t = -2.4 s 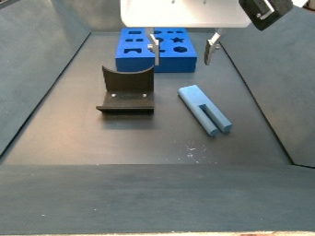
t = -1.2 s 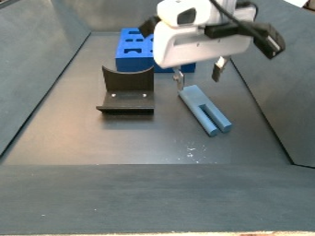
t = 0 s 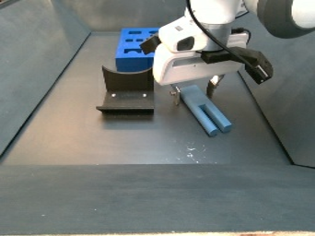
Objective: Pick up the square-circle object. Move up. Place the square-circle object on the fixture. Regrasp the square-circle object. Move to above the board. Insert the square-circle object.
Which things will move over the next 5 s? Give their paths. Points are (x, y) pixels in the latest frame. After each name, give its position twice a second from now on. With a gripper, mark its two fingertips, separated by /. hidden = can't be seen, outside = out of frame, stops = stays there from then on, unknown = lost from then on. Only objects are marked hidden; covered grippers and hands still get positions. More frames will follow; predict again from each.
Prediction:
light blue square-circle object: (204, 109) (207, 109) (209, 107) (209, 107) (213, 95) (217, 81) (223, 62) (231, 37) (218, 48) (190, 64) (169, 63)
gripper: (178, 102)/(207, 95) (187, 100)/(199, 97) (189, 99)/(202, 97) (187, 98)/(200, 95) (190, 87)/(203, 84) (192, 73)/(206, 70) (194, 55)/(209, 53) (198, 32)/(214, 31) (191, 44)/(209, 43) (175, 57)/(193, 56) (161, 64)/(178, 63)

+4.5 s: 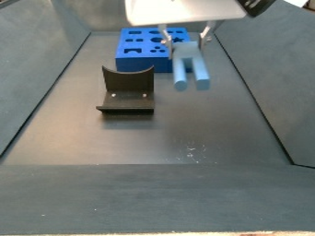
light blue square-circle object: (190, 64) (169, 63) (145, 46) (130, 33) (130, 32) (132, 41) (131, 67) (129, 74) stops
gripper: (175, 57)/(193, 56) (161, 64)/(178, 63) (135, 32)/(153, 31) (120, 17)/(138, 18) (121, 14)/(138, 14) (121, 15)/(139, 15) (123, 48)/(139, 48) (113, 54)/(147, 54) (107, 25)/(145, 27) (111, 12)/(151, 13) (134, 12)/(174, 12)

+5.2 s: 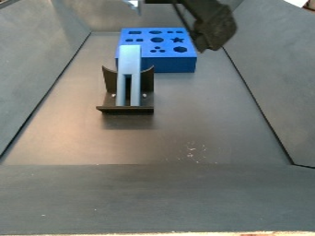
gripper: (143, 11)/(183, 12) (161, 35)/(195, 40) (163, 49)/(191, 57) (165, 52)/(188, 58) (168, 55)/(182, 56) (173, 58)/(179, 50) (175, 59)/(178, 50) (175, 59)/(179, 50) (163, 59)/(166, 49) (152, 59)/(154, 49) (144, 59)/(144, 49)

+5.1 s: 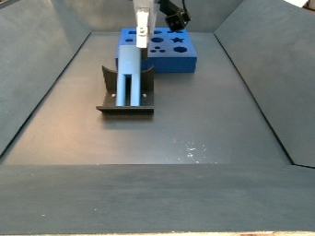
light blue square-circle object: (129, 75) (129, 75) (129, 75) (128, 73) (130, 69) (136, 58) (144, 40) (153, 23) (158, 12) hidden hidden
gripper: (143, 59)/(142, 49) (137, 59)/(135, 50) (133, 59)/(130, 50) (129, 59)/(126, 49) (128, 56)/(126, 51) (135, 38)/(132, 32) (141, 16)/(138, 5) outside outside outside outside

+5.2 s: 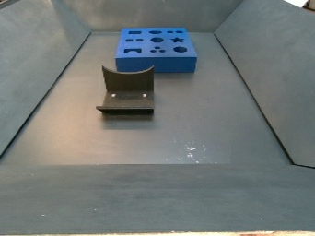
light blue square-circle object: hidden hidden hidden hidden hidden (174, 2) (175, 3) (176, 5) (175, 8) (175, 10) (176, 12)

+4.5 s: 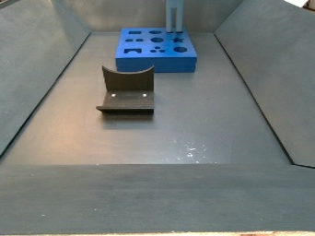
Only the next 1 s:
light blue square-circle object: (175, 10) (176, 12) (180, 13)

